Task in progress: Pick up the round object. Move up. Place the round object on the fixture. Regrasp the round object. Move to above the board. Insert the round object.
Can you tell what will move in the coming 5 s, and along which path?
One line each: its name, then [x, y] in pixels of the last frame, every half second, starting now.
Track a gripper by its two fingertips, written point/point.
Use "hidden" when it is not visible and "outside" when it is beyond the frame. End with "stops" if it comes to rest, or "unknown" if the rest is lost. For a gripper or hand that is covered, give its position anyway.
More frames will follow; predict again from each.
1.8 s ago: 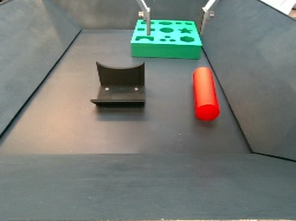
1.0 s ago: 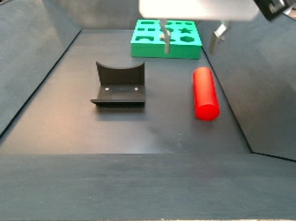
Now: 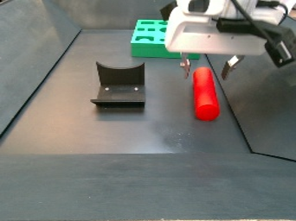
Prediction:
red cylinder: [205, 93] [205, 93] [206, 93] [207, 93] [207, 93] [210, 92] [213, 89] [216, 82] [219, 75] [221, 67] [225, 57]
gripper: [187, 76]/[220, 77] [188, 85]/[221, 86] [188, 88]/[220, 90] [188, 89]/[220, 91] [198, 89]/[212, 90] [198, 89]/[213, 90] [203, 87]/[218, 88] [204, 78]/[220, 79] [205, 71]/[221, 73] [207, 63]/[224, 64] [210, 53]/[227, 54]

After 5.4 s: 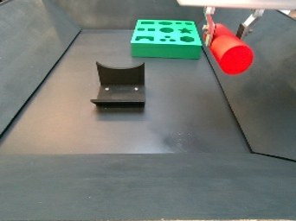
red cylinder: [228, 48] [226, 29] [208, 12] [196, 3] [185, 4] [161, 21] [136, 26] [122, 37] [121, 58] [120, 66] [120, 66]
gripper: [212, 44]/[230, 45] [210, 27]/[229, 29] [192, 10]/[211, 13] [181, 2]/[201, 5] [174, 3]/[193, 6] [151, 15]/[169, 17] [127, 20]/[145, 21] [110, 26]/[128, 26] [112, 59]/[127, 58] [111, 66]/[126, 65] [105, 65]/[132, 65]

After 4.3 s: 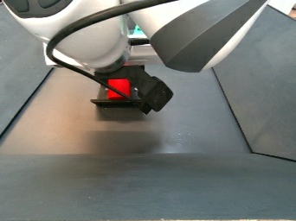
gripper: [111, 66]/[126, 65] [111, 66]/[126, 65] [99, 59]/[134, 58] [94, 32]/[132, 31] [91, 3]/[131, 1] outside outside outside outside outside outside

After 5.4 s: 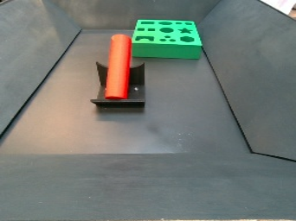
red cylinder: [119, 66] [119, 66] [119, 66] [119, 66] [119, 66] [119, 66] [119, 66] [119, 66] [119, 66] [124, 65] [122, 36]
gripper: outside outside outside outside outside outside [113, 20]/[150, 18] [111, 43]/[146, 41] [111, 60]/[143, 58] [119, 56]/[133, 55] [115, 31]/[132, 31]

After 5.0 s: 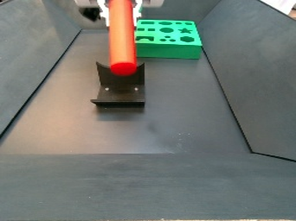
red cylinder: [122, 36] [117, 12] [114, 1] hidden hidden hidden hidden hidden hidden hidden hidden
gripper: [115, 31]/[132, 31] [111, 3]/[129, 5] outside outside outside outside outside stops

